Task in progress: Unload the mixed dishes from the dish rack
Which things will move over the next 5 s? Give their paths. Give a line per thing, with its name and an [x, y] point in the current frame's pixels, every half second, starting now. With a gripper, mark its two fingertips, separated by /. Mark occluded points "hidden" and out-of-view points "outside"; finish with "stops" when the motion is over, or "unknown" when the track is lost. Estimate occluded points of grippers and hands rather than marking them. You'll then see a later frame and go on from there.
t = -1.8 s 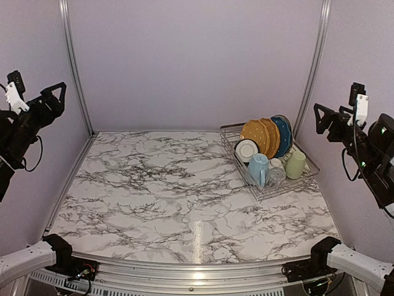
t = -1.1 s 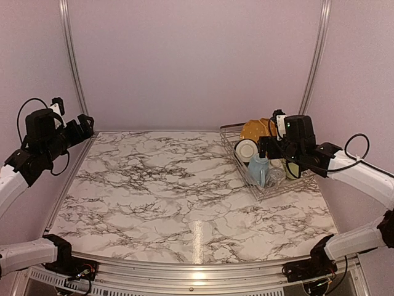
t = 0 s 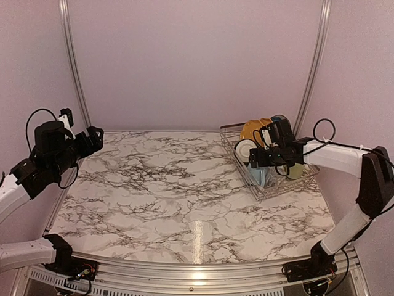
light blue mug: [259, 170] [259, 170] [260, 170] [261, 166] [260, 156] [251, 148] [236, 144] [224, 144] [220, 144] [216, 144] [216, 144]
robot's left gripper: [81, 141]/[102, 131] [100, 146]/[120, 138] [111, 152]/[129, 144] [113, 153]/[131, 145] [115, 155]/[132, 146] [125, 154]/[138, 144] [176, 148]/[183, 141] [195, 150]/[194, 139] [201, 166]/[202, 155] [214, 163]/[217, 156] [215, 163]/[217, 160]
robot's right gripper: [250, 159]/[271, 158] [249, 163]/[267, 161] [249, 163]/[266, 160] [253, 154]/[270, 152] [258, 142]/[275, 143] [256, 135]/[269, 139] [241, 131]/[248, 138] [228, 129]/[230, 137] [228, 129]/[228, 138] [224, 131]/[224, 141] [224, 131]/[223, 141]

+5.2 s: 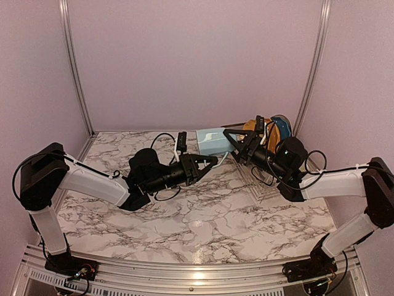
light blue mug: [216, 144] [211, 149] [158, 149] [122, 151] [109, 152] [101, 156] stops
robot's left gripper: [216, 161]/[216, 160] [209, 165]/[210, 164] [154, 163]/[157, 162] [111, 158]/[114, 157] [104, 159]/[107, 159] [95, 162]/[98, 162] [96, 163]/[100, 164] [87, 159]/[99, 161] [94, 136]/[114, 136] [162, 152]/[179, 148] [169, 149]/[187, 148]
robot's right gripper: [224, 131]/[224, 141] [223, 136]/[225, 147] [230, 139]/[245, 145] [249, 149]/[272, 146] [252, 149]/[275, 145] [253, 137]/[276, 136] [255, 134]/[278, 133] [251, 138]/[274, 136] [265, 145]/[288, 144] [291, 149]/[312, 154] [289, 156]/[306, 160]

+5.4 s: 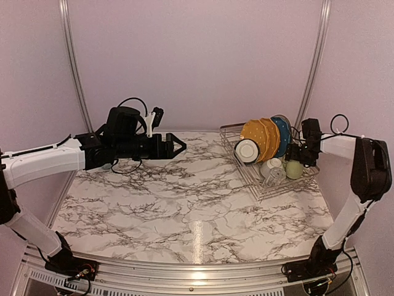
light green mug: [295, 165] [295, 165] [296, 164] [300, 151] [269, 145] [238, 139] [212, 133] [210, 128] [206, 127] [201, 130] [197, 133]
robot's left gripper: [167, 148]/[186, 147] [168, 149]/[186, 148] [168, 149]/[186, 148] [170, 150]/[188, 149] [174, 149]/[191, 146] [184, 143]/[192, 137] [186, 137]/[187, 125] [192, 147]/[189, 127] [189, 136]/[190, 125] [196, 134]/[196, 129] [194, 131]/[194, 130]
robot's right gripper: [287, 157]/[305, 161] [288, 156]/[303, 160] [290, 155]/[305, 159] [296, 140]/[311, 143] [280, 125]/[293, 129] [240, 114]/[245, 122] [214, 120]/[219, 124] [211, 122]/[218, 119] [209, 112]/[211, 119] [204, 115]/[203, 124] [202, 116]/[201, 126]

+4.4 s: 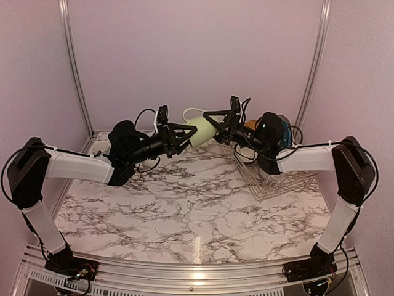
light green mug: [201, 129] [199, 131] [175, 147] [140, 151] [131, 153] [124, 154] [121, 156] [121, 156] [123, 155] stops
robot's left gripper: [196, 134]/[196, 129] [194, 131]/[194, 130] [176, 145]/[177, 144] [145, 151]/[146, 151] [133, 151]/[135, 151] [129, 154]/[131, 154] [127, 156]/[129, 156] [124, 156]/[128, 156] [121, 151]/[130, 151] [117, 134]/[129, 133] [111, 126]/[131, 119]
robot's right gripper: [205, 114]/[203, 124] [202, 115]/[201, 126] [209, 129]/[212, 141] [229, 122]/[241, 127] [233, 127]/[247, 131] [234, 127]/[249, 131] [234, 128]/[249, 132] [234, 128]/[249, 132] [234, 128]/[249, 133] [237, 141]/[255, 142] [266, 156]/[289, 156]

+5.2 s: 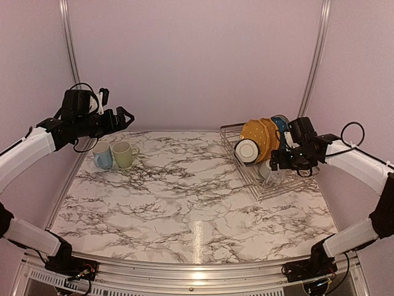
clear drinking glass: [275, 178] [275, 178] [274, 177] [274, 172] [271, 151] [247, 145] [224, 143] [220, 145] [219, 146] [219, 147] [209, 153]
robot's left gripper: [114, 125]/[133, 118] [124, 136]/[140, 127] [132, 142]/[148, 133] [135, 145]/[153, 137] [136, 144]/[154, 136] [152, 142]/[165, 132] [184, 139]/[187, 127] [202, 146]/[200, 134] [206, 150]/[205, 144] [206, 147]/[206, 145] [201, 147]/[201, 146]
robot's right gripper: [270, 164]/[292, 164] [268, 175]/[287, 174] [267, 176]/[282, 175] [268, 171]/[283, 171] [275, 141]/[290, 143] [254, 126]/[263, 131] [222, 135]/[226, 143] [217, 135]/[219, 144] [216, 137]/[217, 145] [215, 137]/[217, 146] [214, 139]/[217, 150]

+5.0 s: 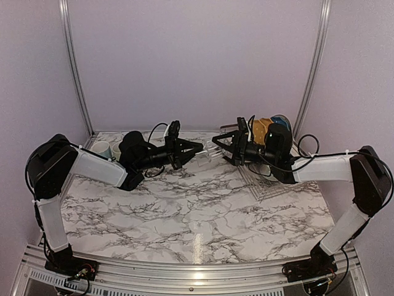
clear drinking glass: [209, 153] [181, 151] [131, 166] [88, 182] [83, 178] [86, 177] stops
robot's left gripper: [201, 147]/[201, 146] [177, 145]/[177, 145] [136, 168]/[137, 168] [95, 180]/[96, 180] [90, 173]/[91, 173] [90, 174]/[94, 174] [83, 169]/[94, 168] [78, 142]/[93, 139] [91, 129]/[104, 123] [95, 129]/[109, 121] [95, 129]/[109, 120]
robot's right gripper: [214, 139]/[217, 150] [213, 142]/[219, 153] [214, 144]/[221, 154] [214, 145]/[221, 155] [217, 143]/[224, 153] [218, 143]/[226, 153] [218, 145]/[227, 154] [221, 142]/[235, 149] [235, 136]/[255, 138] [272, 142]/[293, 145] [270, 163]/[288, 163]

